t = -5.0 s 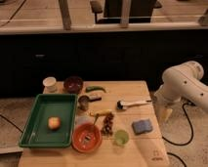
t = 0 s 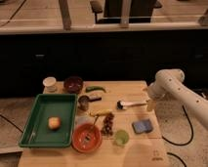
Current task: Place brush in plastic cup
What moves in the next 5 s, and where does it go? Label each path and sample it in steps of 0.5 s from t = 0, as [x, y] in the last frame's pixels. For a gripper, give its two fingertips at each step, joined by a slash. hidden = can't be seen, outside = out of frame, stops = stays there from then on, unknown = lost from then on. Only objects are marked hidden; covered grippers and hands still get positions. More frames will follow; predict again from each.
robot gripper: [149, 111]/[143, 90] [148, 111]/[143, 91] [148, 112]/[142, 91] [147, 112]/[141, 92] [146, 113]/[141, 92] [146, 113]/[140, 93] [145, 114]/[139, 94] [144, 114]/[139, 94] [144, 115]/[138, 95] [143, 115]/[137, 96] [142, 116]/[137, 96]

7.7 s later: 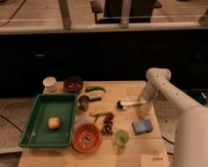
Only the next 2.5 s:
robot gripper: [144, 116]/[138, 97] [144, 115]/[138, 97] [143, 115]/[137, 96] [139, 113]/[135, 98] [135, 111]/[134, 99] [133, 110]/[133, 100]

